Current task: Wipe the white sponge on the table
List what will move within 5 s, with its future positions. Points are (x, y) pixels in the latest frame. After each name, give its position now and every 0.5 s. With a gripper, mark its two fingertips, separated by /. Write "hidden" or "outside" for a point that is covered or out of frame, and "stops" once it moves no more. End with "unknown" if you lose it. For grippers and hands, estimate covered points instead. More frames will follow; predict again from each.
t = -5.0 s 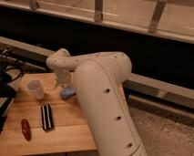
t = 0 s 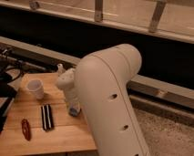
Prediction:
pale blue-white sponge: (75, 111) (74, 109) (74, 106) (74, 104) (73, 102) (72, 102) (71, 102) (70, 102) (69, 102) (67, 102) (66, 102)
robot's right gripper: (74, 111)/(76, 111) (78, 109)/(79, 109) (78, 108)/(79, 108) (72, 106)/(78, 107) (73, 100)/(75, 100) (73, 100)/(74, 100) (73, 104)/(74, 104) (70, 102)/(71, 103) (68, 101)/(69, 101) (67, 101)/(68, 101) (65, 101)/(66, 101)

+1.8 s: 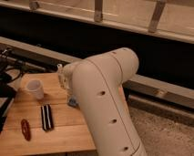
pale blue-white sponge: (74, 102) (73, 102) (71, 102) (70, 102) (69, 102) (68, 102) (67, 102) (68, 100) stops
robot's right gripper: (73, 103)/(74, 103) (73, 99)/(74, 99) (73, 102)/(74, 102) (71, 103)/(72, 103) (69, 101)/(70, 102) (67, 101)/(68, 101) (66, 101)/(67, 101) (65, 100)/(66, 100) (73, 92)/(75, 92) (81, 94)/(82, 94) (76, 96)/(78, 96)

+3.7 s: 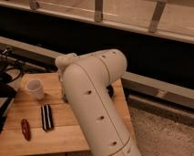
robot's right gripper: (67, 97)/(68, 97) (78, 92)/(79, 92) (79, 95)/(81, 95) (73, 96)/(76, 96) (76, 98)/(78, 98) (72, 97)/(73, 98) (71, 98)/(72, 98) (69, 98)/(71, 98) (68, 98)/(70, 98) (66, 99)/(69, 99) (59, 99)/(71, 100)

